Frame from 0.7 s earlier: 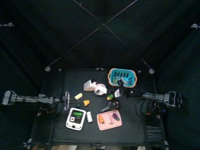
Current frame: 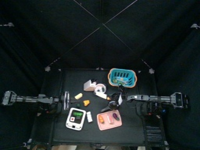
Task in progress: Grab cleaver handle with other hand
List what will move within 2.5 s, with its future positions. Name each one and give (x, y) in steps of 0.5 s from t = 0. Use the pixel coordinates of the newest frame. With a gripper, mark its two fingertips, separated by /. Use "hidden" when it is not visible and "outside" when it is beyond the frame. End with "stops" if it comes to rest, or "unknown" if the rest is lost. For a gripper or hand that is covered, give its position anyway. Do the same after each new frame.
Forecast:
toy cleaver with white blade: (103, 96) (102, 98) (101, 103) (100, 104) (99, 106) (99, 107)
robot's left gripper: (79, 101)/(79, 101) (79, 101)/(79, 103) (85, 102)/(85, 108) (89, 103)/(88, 109) (92, 103)/(91, 109) (94, 105)/(93, 110)
robot's right gripper: (110, 99)/(111, 97) (111, 103)/(111, 100) (110, 106)/(110, 104) (108, 107)/(108, 105) (108, 109)/(108, 106) (108, 109)/(108, 106)

